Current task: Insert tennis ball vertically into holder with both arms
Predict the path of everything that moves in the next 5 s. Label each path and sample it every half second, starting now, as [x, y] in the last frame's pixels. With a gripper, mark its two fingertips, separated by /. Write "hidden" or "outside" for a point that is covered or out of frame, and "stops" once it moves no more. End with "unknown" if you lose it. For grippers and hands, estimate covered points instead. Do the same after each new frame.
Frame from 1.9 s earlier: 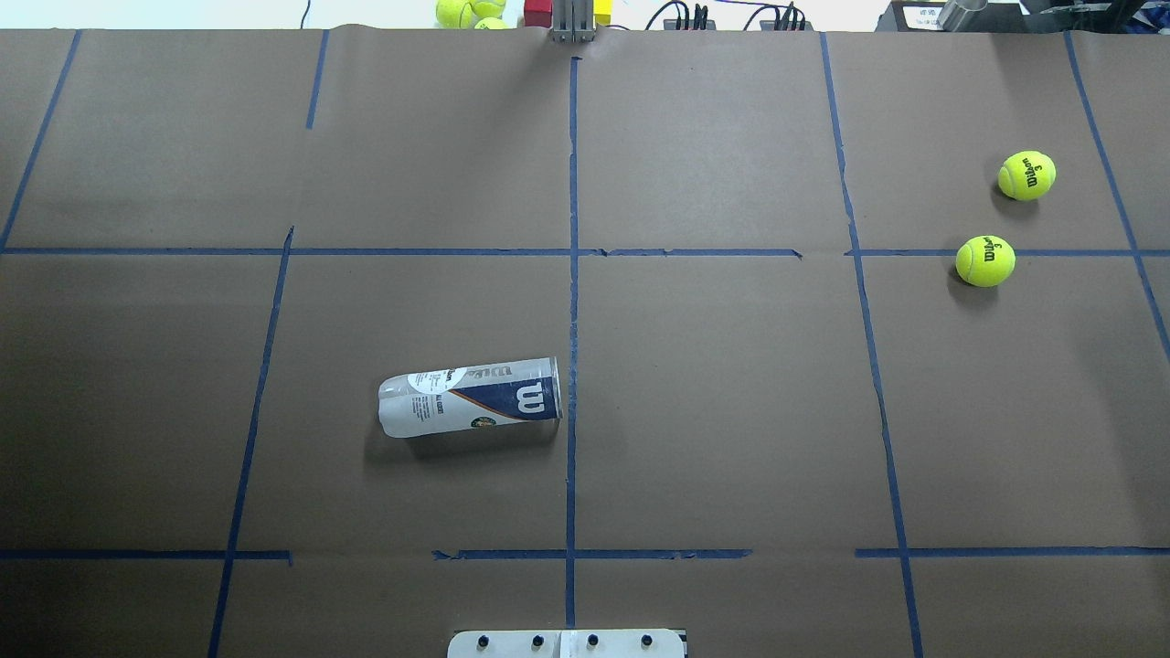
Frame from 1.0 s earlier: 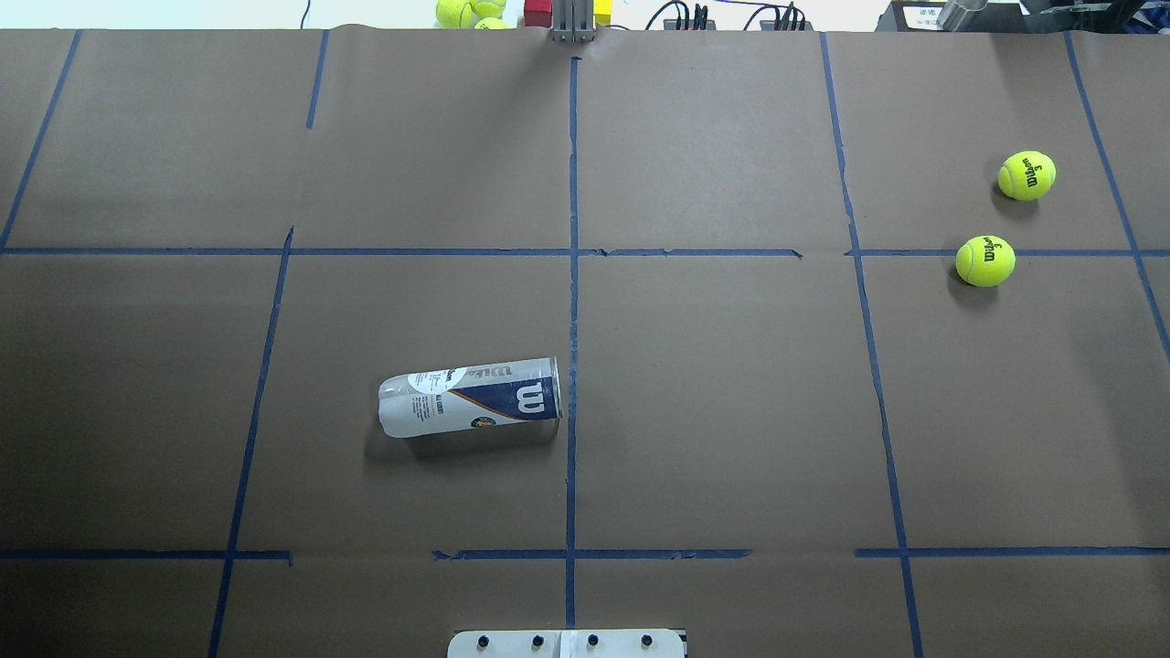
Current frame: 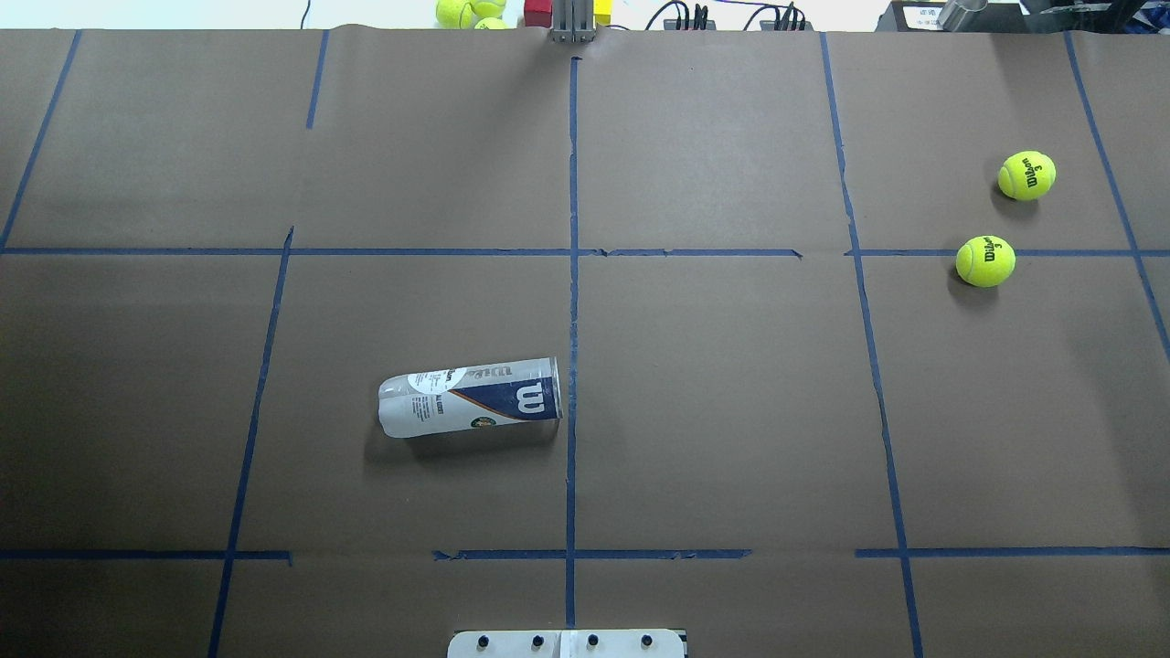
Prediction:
robot's left gripper: outside outside [237, 198]/[263, 260] [431, 284]/[455, 356] [516, 309]/[537, 383] [528, 321]/[540, 394] [530, 343]/[540, 414] [525, 350]/[534, 419] [527, 355]/[536, 422] [525, 359]/[533, 424] [523, 366]/[529, 417]

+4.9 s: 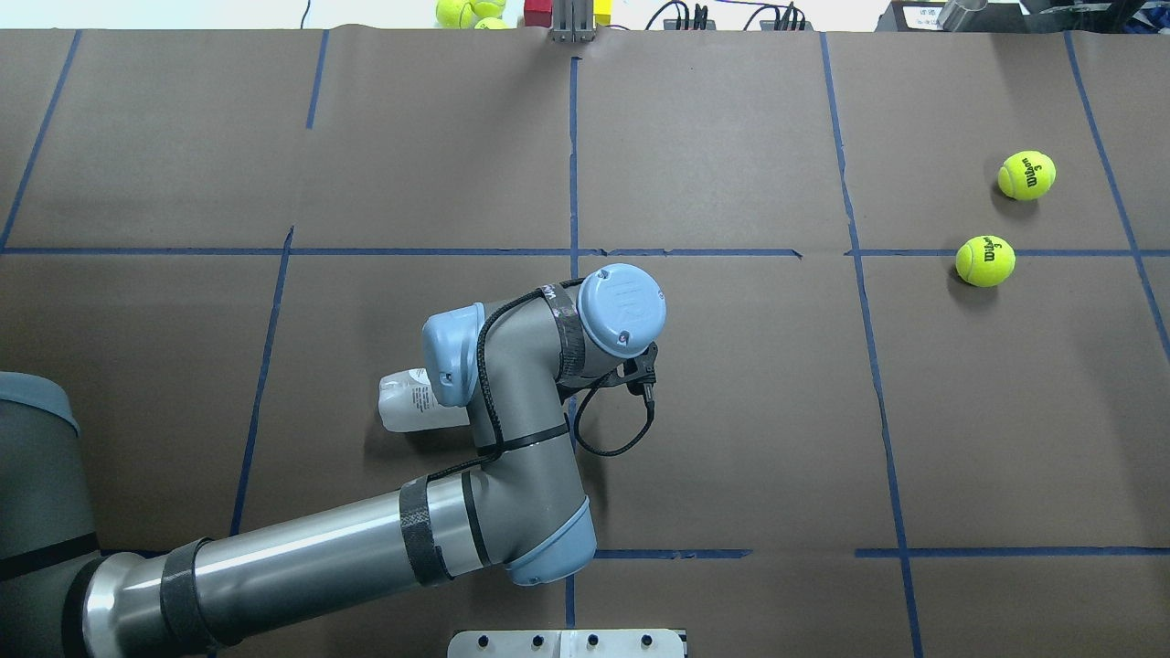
Wilson tennis ball can: [470, 393] [479, 380] [512, 342] [568, 304] [612, 276] [615, 252] [596, 244] [573, 248] [564, 259] [557, 263] [554, 265]
robot's left gripper: [524, 364]/[530, 420] [534, 360]/[540, 402] [560, 313]/[569, 359] [614, 254]/[631, 304] [657, 228]/[679, 279] [647, 204]/[669, 258] [619, 188]/[642, 238] [591, 204]/[611, 250] [580, 219]/[600, 264] [572, 214]/[598, 264] [566, 216]/[593, 265]

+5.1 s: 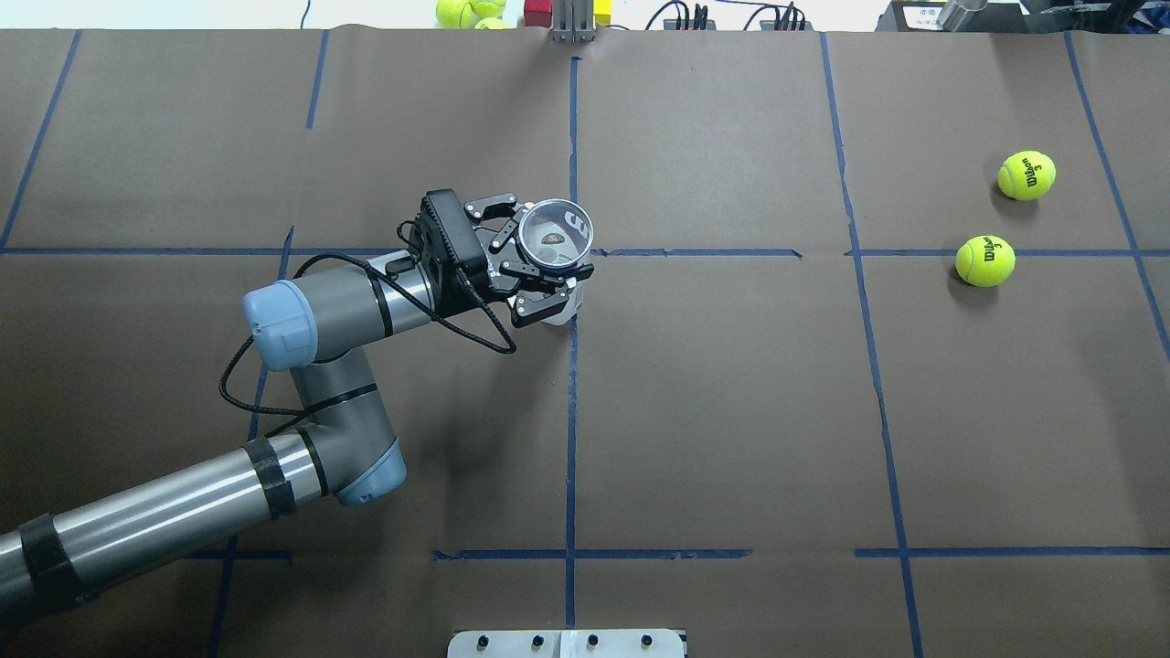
yellow tennis ball: [985, 261] [985, 261] [985, 261] [985, 261] [985, 261] [985, 261] [985, 261] [985, 261] [985, 261] [985, 261] [929, 256]
robot's left gripper: [566, 216]/[593, 265] [562, 213]/[593, 269] [547, 218]/[578, 275] stops
robot's right gripper: outside outside outside outside outside [1113, 268]/outside [1019, 255]/[1081, 237] [971, 262]/[1029, 241] [957, 263]/[1014, 242] [956, 273]/[998, 256] [943, 264]/[983, 248]

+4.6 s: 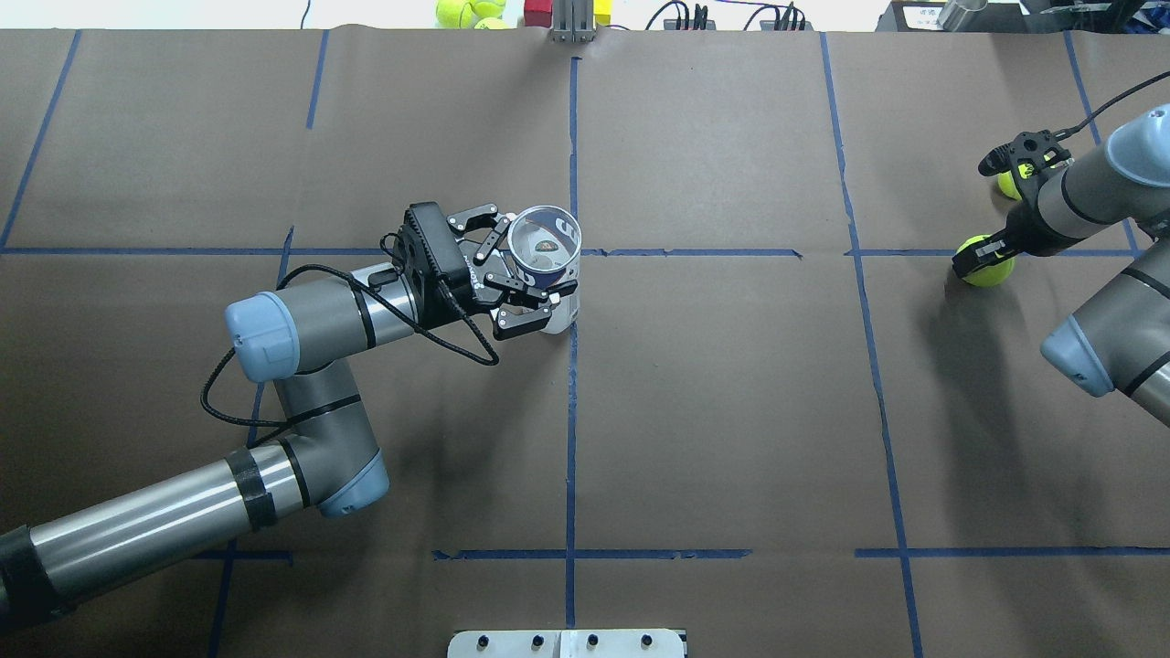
yellow tennis ball: [985, 261] [917, 255] [848, 248] [779, 242] [674, 226] [614, 220] [559, 214] [549, 238] [546, 268] [543, 304] [541, 304]
robot's right gripper: [955, 272]/[996, 256] [936, 261]/[976, 246] [844, 246]/[887, 238] [744, 244]/[795, 243] [635, 227]/[694, 233] [552, 200]/[616, 212] [523, 206]/[585, 218] [516, 224]/[578, 236] [507, 223]/[591, 238] [513, 227]/[597, 241] [557, 211]/[640, 216]

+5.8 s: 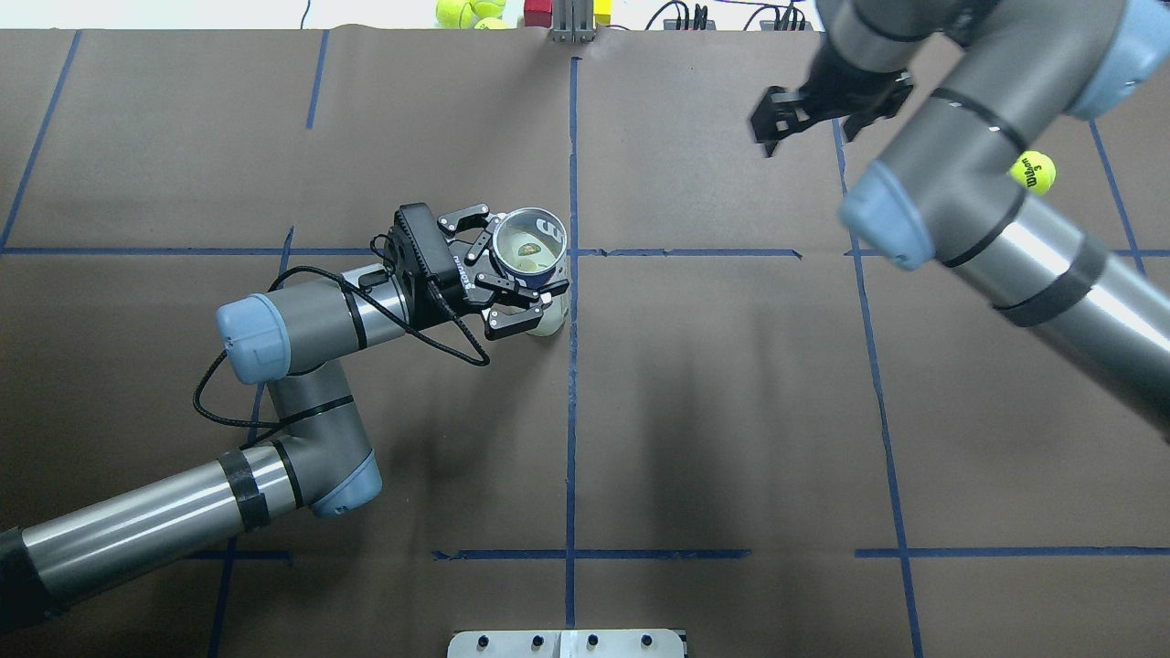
yellow tennis ball: [1026, 175] [1026, 175] [1026, 175] [1026, 175] [1026, 175] [1027, 174] [1007, 158] [956, 140] [844, 164] [703, 203] [594, 213]
robot's right gripper: [764, 154]/[838, 140] [911, 152]/[976, 124] [973, 168]/[1028, 136] [996, 185]/[1046, 151] [1007, 193]/[1057, 156] [1002, 195]/[1050, 159] [996, 177]/[1032, 152] [935, 149]/[975, 133] [813, 172]/[862, 165] [668, 204]/[727, 207] [561, 214]/[623, 223]

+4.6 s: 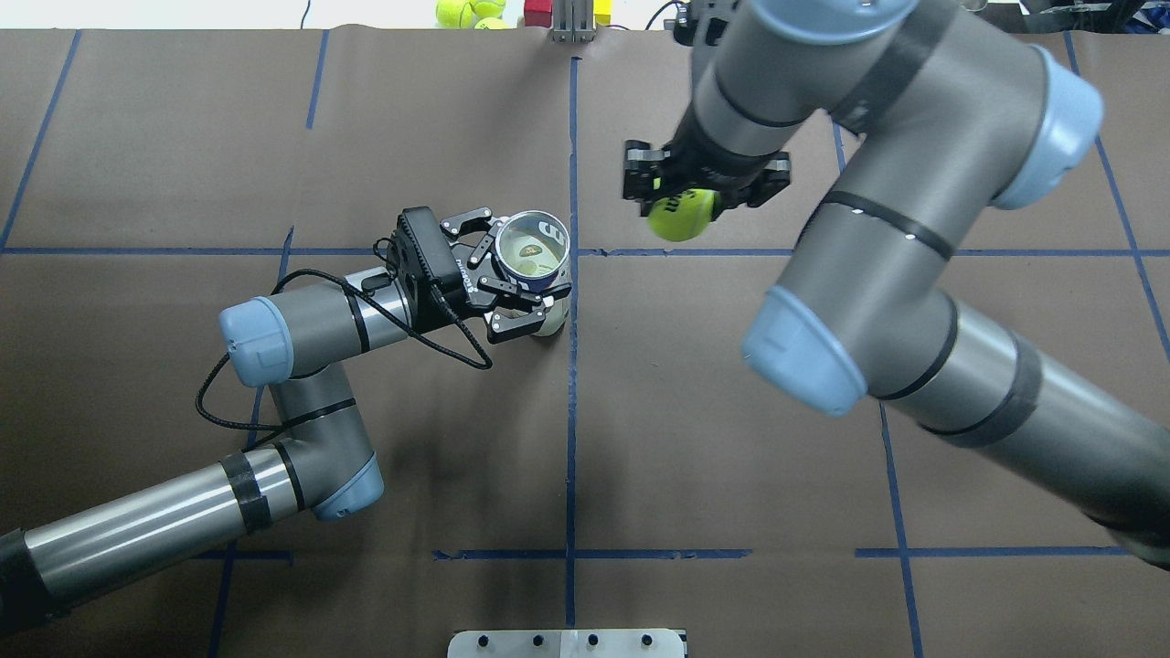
yellow tennis ball: [680, 210] [576, 214] [539, 216] [536, 239] [536, 259] [536, 264] stops
robot's left gripper: [540, 228]/[571, 286] [542, 227]/[573, 285] [543, 227]/[573, 285] [543, 228]/[574, 285] [543, 228]/[574, 286] [543, 224]/[574, 282] [544, 212]/[576, 271] [539, 179]/[574, 238] [500, 121]/[539, 179] [407, 97]/[450, 149] [285, 57]/[330, 105]
robot's right gripper: [646, 209]/[706, 213] [545, 211]/[608, 221] [507, 211]/[569, 221] [501, 218]/[567, 229] [493, 220]/[576, 232] [492, 221]/[581, 231] [570, 208]/[657, 207] [684, 193]/[766, 184] [825, 178]/[900, 155] [1007, 168]/[1075, 136] outside

